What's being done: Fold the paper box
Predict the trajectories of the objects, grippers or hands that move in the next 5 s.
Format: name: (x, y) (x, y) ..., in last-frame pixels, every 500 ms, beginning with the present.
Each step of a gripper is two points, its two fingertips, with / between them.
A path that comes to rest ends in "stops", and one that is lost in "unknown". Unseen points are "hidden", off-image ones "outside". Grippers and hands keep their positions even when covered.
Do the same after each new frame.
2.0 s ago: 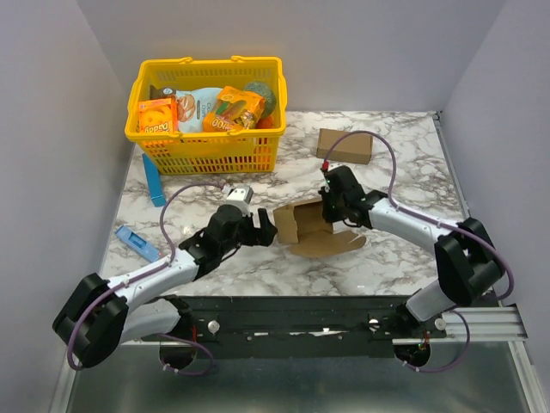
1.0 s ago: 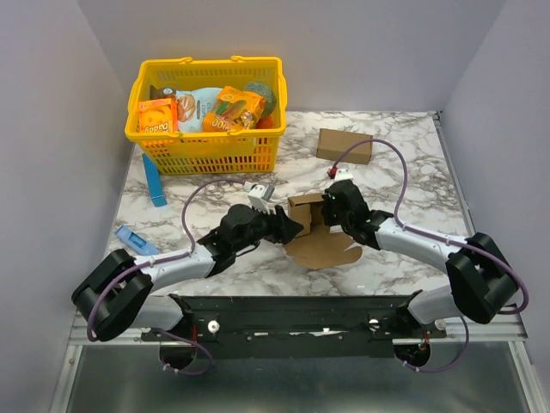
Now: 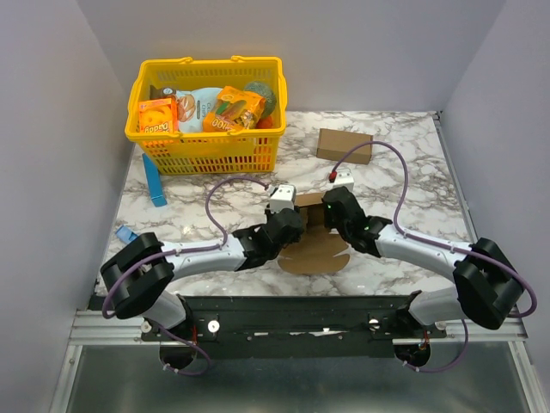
brown cardboard box with lid flaps: (312, 234) (312, 234) (309, 235) (304, 235) (301, 237) (297, 240) (296, 243) (297, 242) stops
robot's left gripper: (286, 221)/(297, 222) (282, 223)/(296, 225) (281, 218)/(293, 219) (280, 213)/(285, 214) (280, 218)/(283, 218) (270, 229)/(278, 229) (265, 227)/(279, 227) (259, 223)/(280, 223) (269, 218)/(278, 218) (272, 217)/(275, 217) (273, 216)/(273, 216)
robot's right gripper: (326, 210)/(326, 210) (324, 211)/(324, 211) (318, 211)/(318, 211) (318, 212)/(318, 212) (321, 213)/(322, 213) (313, 219)/(313, 219) (312, 219)/(312, 219) (310, 219)/(310, 219) (309, 219)/(309, 219) (313, 216)/(313, 216) (315, 214)/(315, 214)

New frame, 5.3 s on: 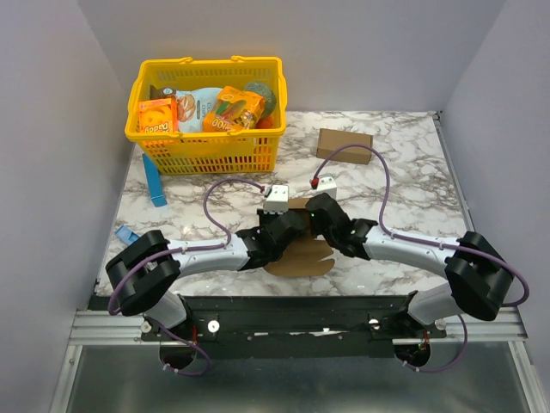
brown cardboard box with lid flaps: (297, 237) (301, 240) (306, 240) (309, 248) (307, 253) (305, 253) (300, 250) (281, 250) (281, 249) (281, 247) (284, 241)
robot's left gripper: (273, 217)/(274, 217) (273, 219)/(280, 220) (258, 220)/(285, 223) (256, 213)/(282, 219) (273, 218)/(295, 233) (266, 226)/(289, 238) (255, 236)/(278, 243) (249, 238)/(273, 241) (226, 240)/(250, 234) (239, 256)/(262, 253) (258, 266)/(281, 268)
robot's right gripper: (315, 215)/(315, 215) (318, 216)/(318, 216) (320, 217)/(321, 217) (310, 225)/(310, 225) (303, 236)/(304, 236) (294, 243)/(311, 230) (286, 226)/(306, 213) (289, 210)/(311, 198) (319, 247)/(340, 244) (303, 244)/(323, 243) (289, 195)/(307, 193)

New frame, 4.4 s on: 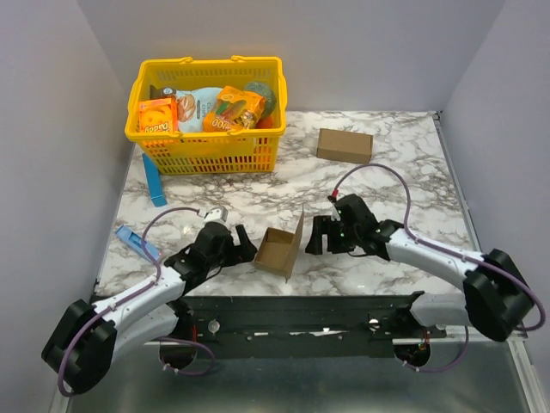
brown cardboard box with lid flaps: (281, 249) (283, 242) (285, 235) (286, 232) (286, 232) (286, 232) (289, 231) (294, 228) (299, 223) (302, 220) (305, 223)
robot's left gripper: (233, 253)/(256, 249) (262, 267)/(284, 269) (233, 236)/(257, 236) (234, 213)/(255, 216) (242, 222)/(263, 230) (246, 216)/(263, 223) (256, 219)/(265, 223) (271, 226)/(271, 226) (278, 222)/(278, 222) (281, 215)/(281, 215) (284, 219)/(284, 219)
robot's right gripper: (307, 249)/(327, 248) (282, 201)/(300, 198) (320, 188)/(339, 183) (332, 223)/(347, 211) (320, 230)/(333, 216) (314, 221)/(327, 209) (312, 221)/(316, 216) (313, 215)/(313, 215) (315, 211)/(315, 211) stops

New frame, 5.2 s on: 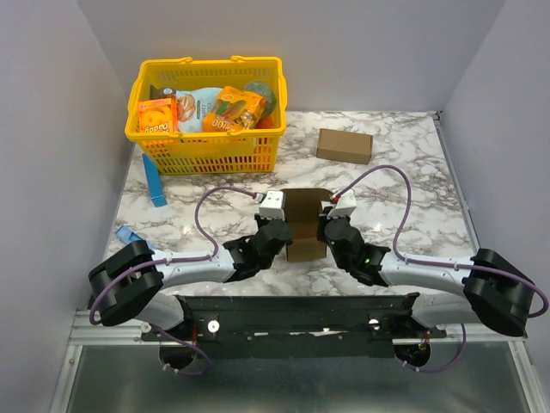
brown cardboard box with lid flaps: (305, 224) (305, 220) (306, 223) (306, 226) (313, 236) (317, 243) (318, 250) (321, 255) (323, 255) stops
robot's left gripper: (285, 219)/(285, 219) (286, 212)/(286, 212) (288, 219)/(288, 219) (287, 223)/(287, 223) (293, 229)/(293, 229) (296, 234)/(296, 234) (299, 242)/(299, 242) (299, 247)/(299, 247) (285, 245)/(312, 255) (277, 246)/(305, 263) (290, 231)/(313, 252)
robot's right gripper: (318, 213)/(318, 213) (320, 210)/(320, 210) (320, 215)/(320, 215) (317, 217)/(323, 216) (310, 225)/(333, 222) (321, 235)/(344, 228) (331, 223)/(352, 214) (315, 220)/(340, 214) (319, 218)/(344, 214) (340, 209)/(368, 200) (334, 208)/(360, 199)

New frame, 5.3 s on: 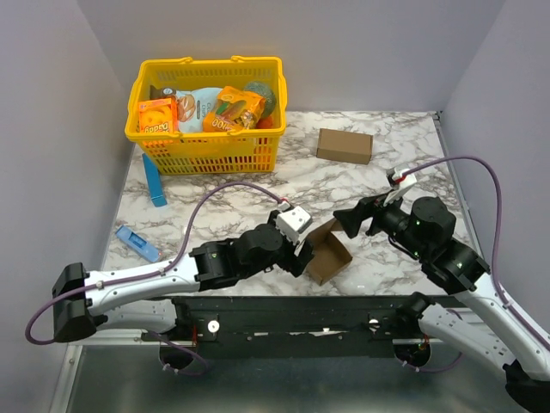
brown cardboard box with lid flaps: (326, 252) (319, 246) (300, 222) (301, 228) (299, 222) (297, 215) (297, 209) (297, 209) (297, 208) (299, 206) (307, 208)
robot's left gripper: (294, 235)/(313, 254) (298, 235)/(298, 235) (282, 204)/(282, 204) (283, 210)/(283, 210) (283, 209)/(283, 209) (268, 189)/(287, 211) (261, 199)/(282, 215) (261, 187)/(280, 200) (274, 188)/(283, 196) (282, 191)/(283, 191) (289, 200)/(289, 200)
robot's right gripper: (335, 211)/(360, 200) (329, 215)/(353, 201) (324, 213)/(344, 201) (320, 212)/(333, 203) (323, 210)/(324, 210) (324, 207)/(324, 207) (324, 207)/(324, 207) (322, 207)/(322, 206) (322, 206)/(322, 206) (322, 205)/(322, 205) (328, 198)/(328, 198)

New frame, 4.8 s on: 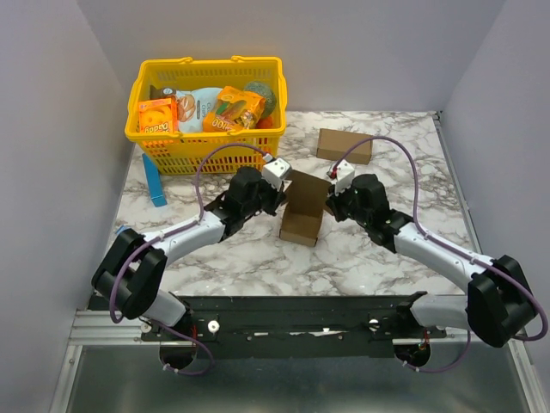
brown cardboard box with lid flaps: (304, 207) (312, 208) (308, 208) (311, 210) (313, 214) (312, 223) (309, 225) (304, 225) (307, 227) (309, 230) (313, 235)
robot's left gripper: (286, 196)/(286, 196) (292, 202)/(292, 202) (291, 199)/(291, 199) (292, 203)/(292, 203) (294, 209)/(294, 209) (292, 225)/(292, 225) (286, 226)/(286, 226) (283, 225)/(283, 225) (284, 224)/(284, 224) (273, 220)/(293, 230) (268, 226)/(293, 241)
robot's right gripper: (326, 202)/(326, 202) (329, 198)/(329, 198) (325, 198)/(325, 198) (324, 197)/(324, 197) (326, 203)/(326, 203) (326, 216)/(327, 216) (319, 231)/(341, 229) (331, 234)/(354, 229) (313, 208)/(338, 207) (309, 217)/(335, 215) (308, 219)/(333, 216)

